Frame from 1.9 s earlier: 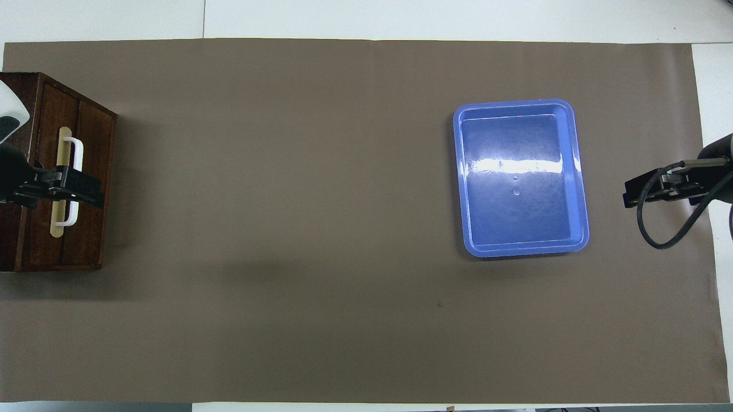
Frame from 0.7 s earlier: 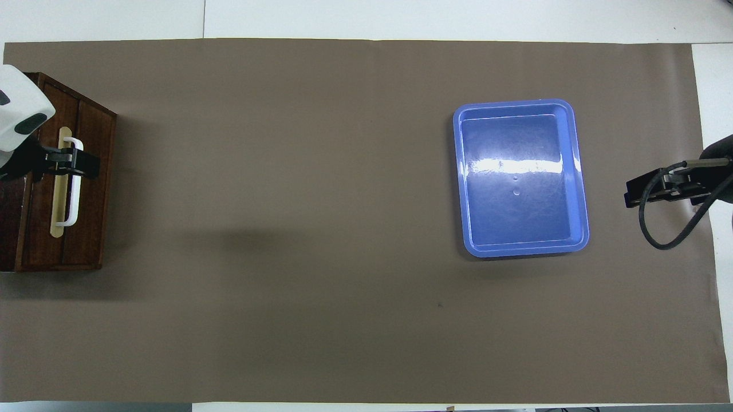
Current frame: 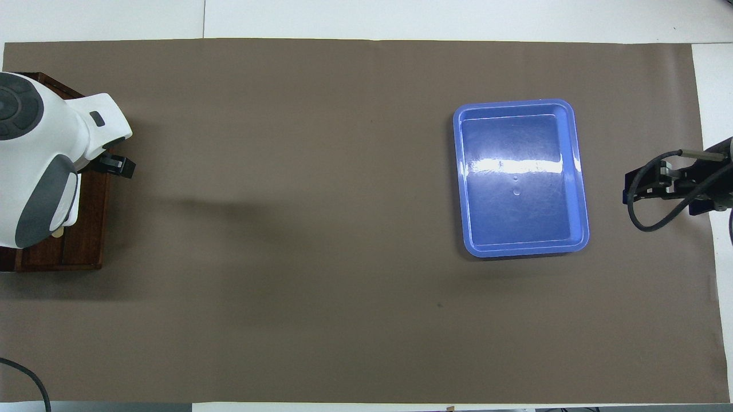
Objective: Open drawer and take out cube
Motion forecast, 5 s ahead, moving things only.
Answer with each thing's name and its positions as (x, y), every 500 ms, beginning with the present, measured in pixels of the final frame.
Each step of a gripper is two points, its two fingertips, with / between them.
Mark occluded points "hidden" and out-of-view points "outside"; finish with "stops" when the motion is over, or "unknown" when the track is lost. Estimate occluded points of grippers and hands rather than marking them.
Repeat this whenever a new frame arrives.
wooden drawer with white handle: (54, 179) (54, 179) (54, 179) (64, 178) (78, 177) (88, 177) stops
robot's left gripper: (117, 168)/(61, 153) (110, 177)/(58, 161) (121, 183)/(71, 168) (153, 177)/(103, 166) (196, 177)/(147, 171) (204, 178)/(155, 174) (203, 156)/(150, 157) (128, 120)/(77, 146) (66, 117)/(42, 166) (53, 145)/(50, 195) (68, 154)/(74, 200)
robot's right gripper: (688, 210)/(626, 194) (656, 229)/(608, 188) (613, 234)/(585, 182) (594, 231)/(575, 178) (588, 224)/(571, 170) (581, 227)/(565, 174) (584, 219)/(568, 166) (570, 211)/(557, 156) (540, 198)/(531, 147) (499, 191)/(491, 140) (458, 193)/(449, 143)

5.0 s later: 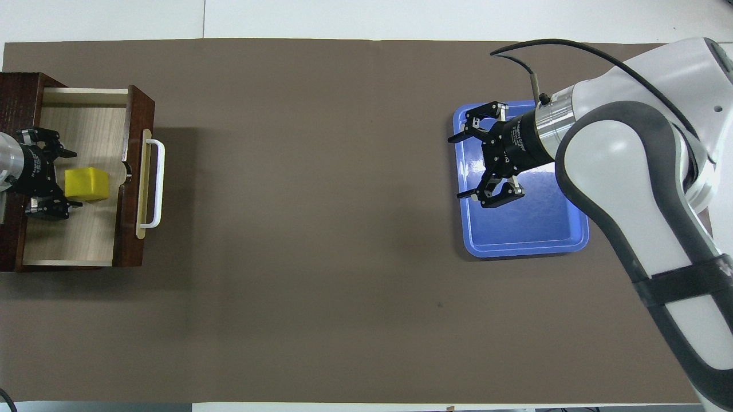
yellow cube: (87, 183) (86, 182) (76, 170) (125, 145) (225, 149) (274, 164) (316, 184) (323, 188) stops
robot's left gripper: (67, 154)/(73, 200) (77, 164)/(84, 203) (69, 160)/(73, 187) (113, 137)/(116, 166) (207, 141)/(216, 169) (273, 161)/(282, 189) (300, 177)/(310, 204) (311, 181)/(320, 207) stops
robot's right gripper: (461, 193)/(452, 143) (435, 193)/(426, 143) (437, 190)/(428, 140) (445, 189)/(437, 139) (440, 192)/(430, 143) (423, 200)/(412, 152) (385, 194)/(372, 146) (370, 200)/(353, 154) (354, 209)/(336, 163) (345, 210)/(328, 164) (342, 210)/(326, 164)

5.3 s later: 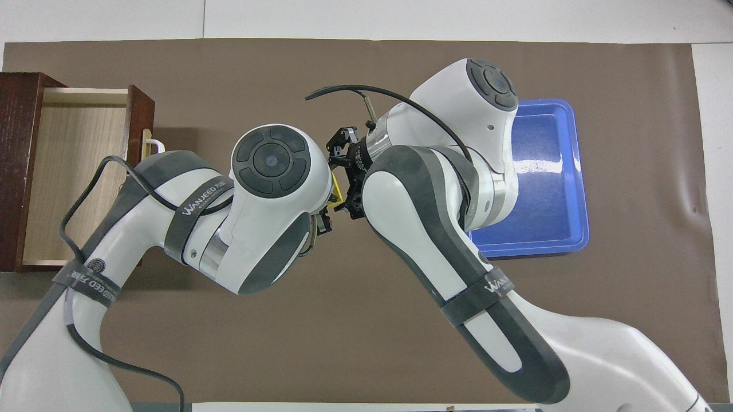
wooden drawer with white handle: (89, 177) (89, 177) (89, 177) (89, 177) (89, 177) (89, 177) (72, 177) (56, 178) stops
yellow cube: (326, 190) (327, 189) (332, 184) (383, 159) (481, 139) (528, 174) (526, 187) stops
robot's left gripper: (310, 182)/(320, 208) (310, 182)/(319, 209) (301, 172)/(316, 213) (230, 148)/(242, 194) (166, 139)/(166, 186) (145, 144)/(139, 190) (113, 142)/(104, 188) (57, 137)/(48, 183) (57, 141)/(45, 187) (72, 160)/(33, 205) (96, 193)/(36, 214)
robot's right gripper: (338, 207)/(325, 170) (334, 203)/(325, 176) (339, 199)/(330, 172) (383, 165)/(377, 137) (502, 147)/(501, 121) (534, 187)/(532, 164) (531, 199)/(528, 176) (530, 203)/(526, 175) (538, 198)/(533, 157) (586, 196)/(565, 147) (654, 195)/(605, 160)

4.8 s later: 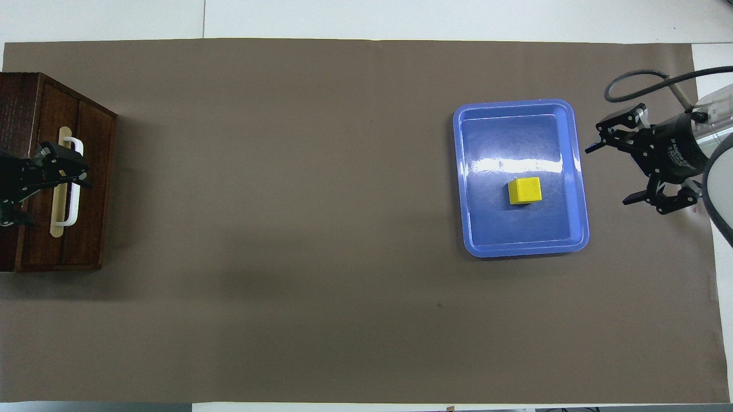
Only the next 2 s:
robot's left gripper: (88, 185)/(31, 216) (96, 197)/(35, 209) (102, 195)/(40, 203) (104, 195)/(42, 201) (96, 195)/(33, 200)
robot's right gripper: (633, 197)/(594, 153) (676, 186)/(617, 171) (675, 183)/(615, 180) (667, 185)/(608, 190) (666, 185)/(606, 190)

